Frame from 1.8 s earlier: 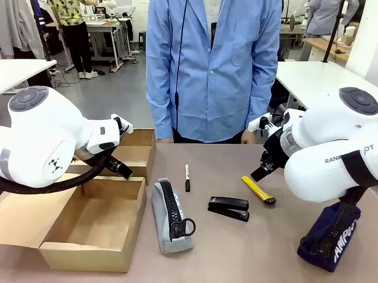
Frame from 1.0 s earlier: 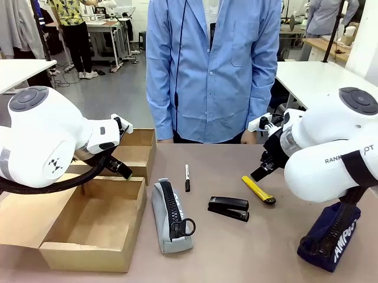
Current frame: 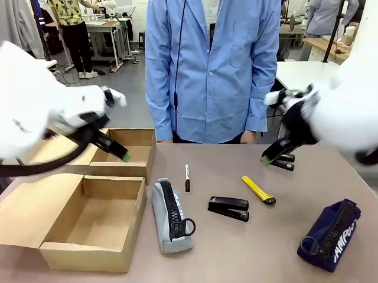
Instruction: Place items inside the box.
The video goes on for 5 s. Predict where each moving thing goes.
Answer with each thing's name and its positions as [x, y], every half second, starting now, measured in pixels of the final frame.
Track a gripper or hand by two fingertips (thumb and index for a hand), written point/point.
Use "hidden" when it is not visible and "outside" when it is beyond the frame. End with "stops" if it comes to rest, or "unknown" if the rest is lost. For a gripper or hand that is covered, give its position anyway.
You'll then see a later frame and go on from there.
yellow utility knife: [259, 190] [259, 190] [259, 190] [259, 190] [259, 190] [259, 190] [248, 175] [233, 154] [206, 131] [159, 144] [112, 158]
hand on the left: [171, 151]/[165, 159] [171, 151]/[165, 159] [171, 152]/[165, 159] [171, 152]/[165, 159] [171, 152]/[165, 159] [171, 151]/[165, 159] [175, 145]/[169, 150] [185, 136]/[181, 141] [204, 121]/[203, 137] [163, 132]/[158, 144] [122, 143]/[112, 151]
hand on the right: [242, 143]/[247, 152] [242, 143]/[247, 152] [242, 144]/[247, 152] [243, 144]/[248, 153] [245, 145]/[252, 157] [248, 162]/[261, 175] [244, 173]/[256, 184] [233, 159]/[240, 169] [217, 126]/[222, 137] [236, 137]/[241, 146] [256, 147]/[260, 156]
robot's left gripper: [130, 162]/[110, 150] [17, 134]/[16, 136] outside outside stops
robot's right gripper: [281, 155]/[260, 165] outside outside outside outside [344, 164]/[329, 152] outside outside outside [274, 193]/[251, 187] [297, 182]/[273, 175]

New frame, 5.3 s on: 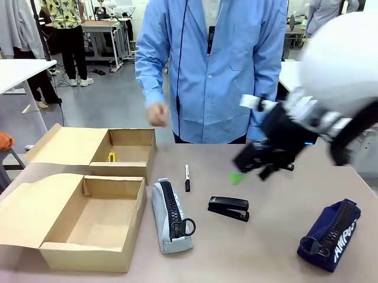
white marker with black cap: [187, 178] [187, 178] [187, 178] [187, 178] [187, 178] [187, 178] hidden hidden hidden [133, 160] hidden
gray pencil case: [172, 216] [172, 216] [172, 216] [172, 216] [172, 216] [173, 215] [179, 212] [190, 232] [196, 234] [184, 231] [116, 216]
hand on the left: [166, 120]/[163, 125] [171, 142]/[165, 149] outside outside outside outside [199, 177]/[194, 188] outside outside [136, 144]/[126, 153] outside
hand on the right: outside [240, 147]/[245, 156] outside outside outside outside [255, 147]/[259, 156] outside outside outside [239, 150]/[244, 157]
robot's right gripper: [255, 180]/[228, 182] [202, 189]/[171, 196] [186, 206]/[155, 215] [173, 214]/[165, 217] [171, 214]/[170, 214] [173, 212]/[169, 214] [177, 200]/[173, 201] [191, 222]/[186, 224] [197, 223]/[192, 225] [196, 218]/[190, 218] [114, 205]/[109, 204]

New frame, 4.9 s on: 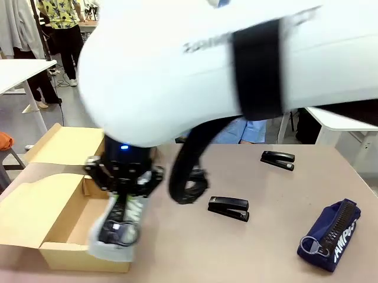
gray pencil case: [121, 217] [94, 214] [81, 212] [85, 216] [93, 224] stops
black stapler: [229, 209] [229, 209] [229, 209] [229, 209] [229, 209] [229, 209] [229, 209] [229, 209] [229, 208] [224, 185] [195, 149]
hand on the left: outside [182, 135]/[178, 141] outside outside outside outside outside [228, 172]/[220, 179] [237, 193]/[229, 199] [234, 186]/[226, 195] [199, 147]/[192, 158]
hand on the right: [240, 150]/[245, 157] [236, 149]/[240, 157] [236, 146]/[240, 154] [236, 146]/[240, 154] outside outside outside [250, 149]/[255, 157] [253, 146]/[258, 154] [254, 146]/[259, 153] [253, 150]/[258, 157]
robot's right gripper: [130, 207]/[125, 206] [96, 204]/[92, 203] [82, 203]/[77, 203] [87, 209]/[83, 208] [93, 223]/[89, 223] [104, 221]/[71, 217] [97, 213]/[68, 208] [137, 213]/[93, 222] [155, 225]/[112, 244] [150, 232]/[109, 252] [147, 221]/[105, 236]

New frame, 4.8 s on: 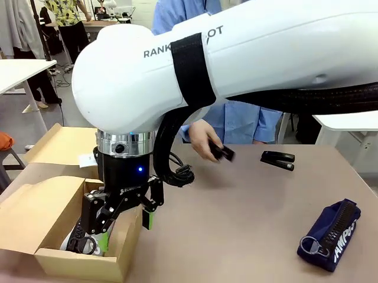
black stapler: [217, 150] [162, 149] [126, 151] [123, 154] stops
hand on the left: [222, 147]/[217, 162] [166, 146]/[154, 153] [131, 149]/[116, 152] [155, 133]/[147, 139] [177, 125]/[174, 131] [168, 147]/[163, 155] outside outside outside outside [177, 146]/[171, 154]
hand on the right: [253, 150]/[258, 157] outside outside [242, 151]/[247, 158] [239, 150]/[244, 157] [240, 148]/[244, 156] [241, 149]/[246, 157] [243, 149]/[247, 157] [246, 143]/[249, 151] [268, 145]/[272, 154] [308, 205]/[339, 216]
robot's right gripper: [146, 230]/[104, 248] [184, 179]/[145, 172] [303, 153]/[286, 114] outside outside outside outside outside outside/[358, 191] [369, 168]/[350, 154] outside

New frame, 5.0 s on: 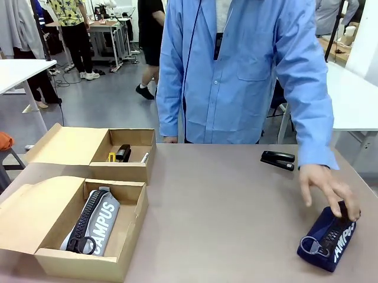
navy pencil case: [330, 235] [326, 234] [266, 174] [226, 135] [174, 127] [144, 132] [140, 139] [136, 145] [135, 148] stops
hand on the left: [177, 146]/[171, 154] [178, 144]/[173, 152] [194, 129]/[190, 137] [199, 118]/[198, 125] [165, 113]/[158, 118] [139, 119]/[128, 122] [132, 130]/[124, 131] [126, 141]/[119, 140] [125, 146]/[118, 145] [119, 128]/[115, 132] [157, 139]/[153, 147]
hand on the right: [308, 205]/[339, 216] [329, 219]/[340, 240] [264, 164]/[275, 175] [225, 123]/[220, 128] [222, 117]/[215, 123] [229, 126]/[229, 134] [235, 135]/[237, 143] [241, 144]/[245, 152] [244, 148]/[249, 156] stops
robot's right gripper: outside outside outside outside [356, 167]/[347, 162] [358, 167]/[351, 163] [295, 163]/[290, 166] [288, 152]/[284, 159] [283, 148]/[277, 159] [283, 156]/[277, 167] [279, 164]/[278, 167]

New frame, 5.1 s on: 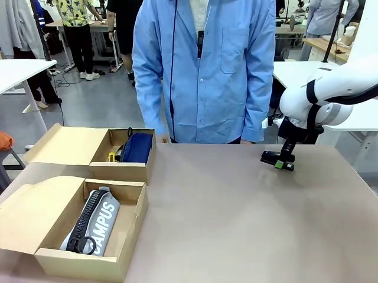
black stapler: [278, 160] [278, 160] [292, 158] [333, 177] [319, 180] [293, 181] [267, 184] [270, 186] [294, 188] [266, 186] [263, 183]
cardboard box with hinged lid: [94, 153] [94, 153] [94, 153] [94, 153] [94, 153] [104, 149] [116, 144] [122, 146] [122, 153] stops
hand on the left: [167, 144]/[162, 152] outside outside outside outside outside [120, 86]/[105, 97] [133, 102]/[120, 109] [154, 127]/[146, 129] [154, 128]/[145, 128] [157, 127]/[150, 132]
hand on the right: [240, 149]/[245, 157] [242, 149]/[247, 157] [244, 150]/[249, 158] [236, 142]/[240, 147] [144, 126]/[145, 137] [115, 117]/[109, 133] [108, 109]/[92, 129] [118, 123]/[108, 140] [141, 152]/[145, 161] [142, 159]/[146, 164] [144, 160]/[149, 165]
robot's right gripper: [279, 164]/[278, 166] [280, 163]/[278, 167] [293, 159]/[287, 161] [343, 189]/[336, 187] [328, 189]/[318, 187] [226, 197]/[213, 196] [217, 197]/[203, 196] [298, 193]/[282, 188] [298, 194]/[282, 189] [270, 192]/[255, 187] [264, 191]/[250, 186]

